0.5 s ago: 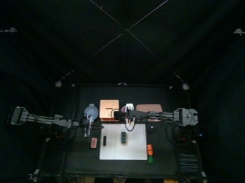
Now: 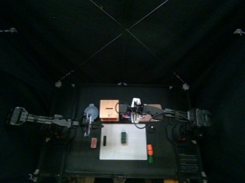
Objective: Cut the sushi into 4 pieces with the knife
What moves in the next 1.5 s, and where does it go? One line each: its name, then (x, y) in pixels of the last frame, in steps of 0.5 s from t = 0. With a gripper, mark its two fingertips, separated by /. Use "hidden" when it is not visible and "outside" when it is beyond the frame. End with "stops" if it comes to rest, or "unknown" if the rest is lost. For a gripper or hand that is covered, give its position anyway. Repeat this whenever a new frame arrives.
red knife: (116, 112) (126, 116) (125, 121) (123, 123)
robot's left gripper: (101, 125)/(101, 125) (101, 122)/(100, 126) (103, 119)/(103, 129) (110, 117)/(110, 127)
robot's right gripper: (131, 111)/(131, 110) (133, 119)/(133, 118) (133, 124)/(133, 123) (132, 125)/(132, 125)

